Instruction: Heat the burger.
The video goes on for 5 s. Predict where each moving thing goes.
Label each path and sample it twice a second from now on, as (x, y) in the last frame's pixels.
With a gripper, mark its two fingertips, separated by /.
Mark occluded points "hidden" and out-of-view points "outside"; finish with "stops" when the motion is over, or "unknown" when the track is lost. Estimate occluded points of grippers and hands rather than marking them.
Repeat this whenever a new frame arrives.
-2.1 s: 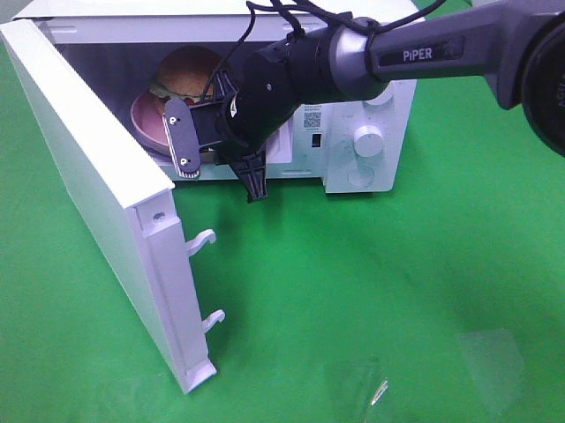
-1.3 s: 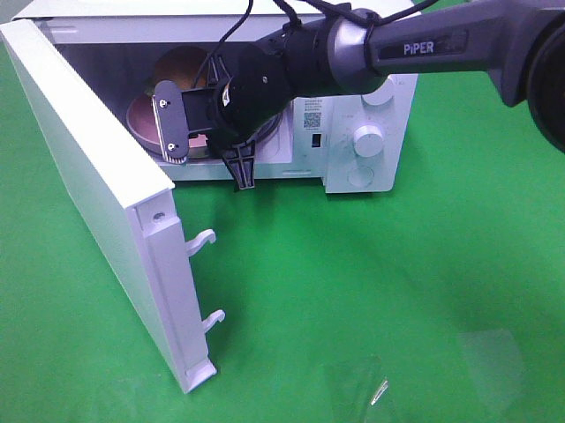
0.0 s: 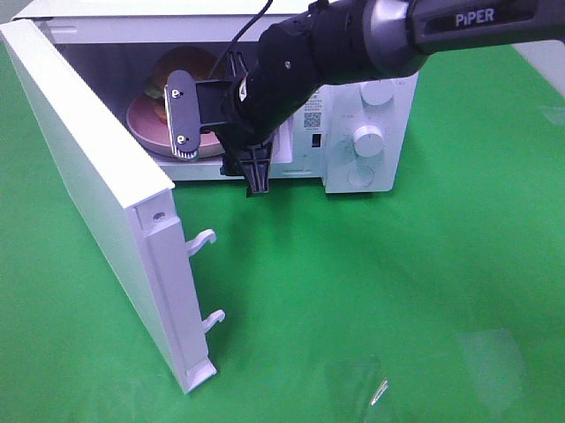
right gripper: (222, 167)/(217, 97) (237, 170)/(234, 92) (260, 174)/(256, 92) (286, 190)/(289, 99) (335, 175)/(376, 110) (416, 196)/(494, 107) (497, 235)/(554, 144) (554, 234)/(563, 167) outside outside outside

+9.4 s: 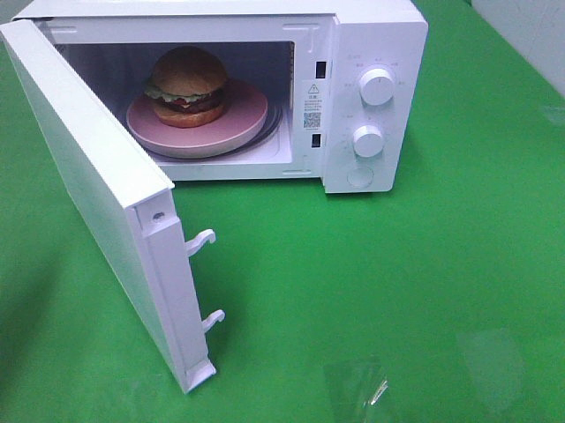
white microwave door: (111, 194) (111, 194) (144, 169) (177, 133) (181, 120) (182, 113) stops
left gripper: outside (44, 118)/(47, 153) (67, 117)/(71, 151) (125, 107)/(130, 139) (180, 90)/(192, 118) (234, 79)/(249, 108) (286, 70)/(302, 104) (246, 105)/(301, 150) (183, 149)/(287, 209) (127, 193)/(262, 255) (86, 204)/(173, 232)

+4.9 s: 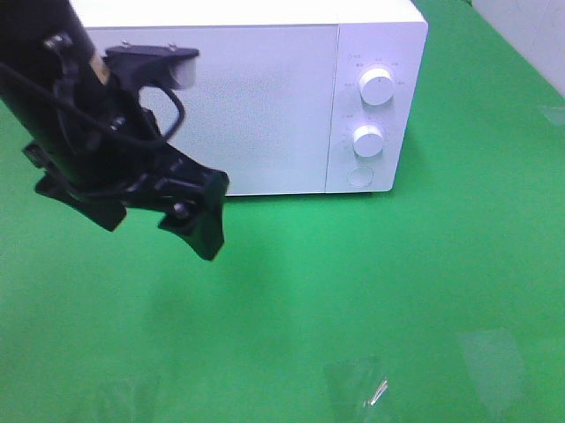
left gripper: (108, 224)/(210, 255) (0, 123)/(23, 141) outside outside outside outside outside outside outside outside outside

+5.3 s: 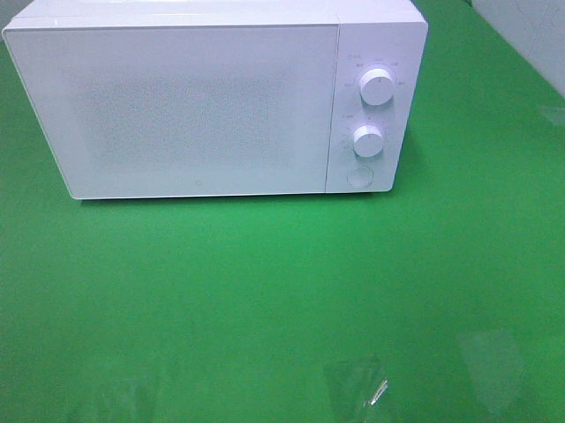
right gripper: outside outside outside (521, 58)/(561, 54) (458, 86)/(539, 79) (405, 117)/(488, 114) (366, 145)/(444, 145) (350, 144)/(423, 144) (336, 136)/(405, 136) (335, 137)/(403, 137) (335, 139)/(401, 139)

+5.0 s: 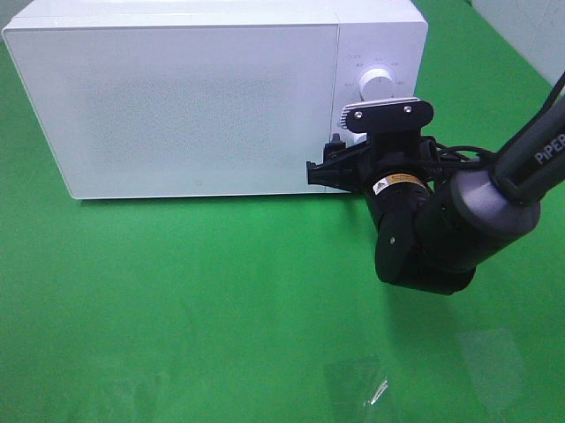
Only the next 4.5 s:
right gripper: (335, 139)/(401, 139) (350, 141)/(386, 141) (352, 138)/(384, 144) (358, 130)/(379, 151) (365, 126)/(371, 156) (371, 125)/(366, 157) (370, 125)/(366, 157) (374, 127)/(375, 172) (379, 130)/(385, 191) (384, 133)/(395, 210)

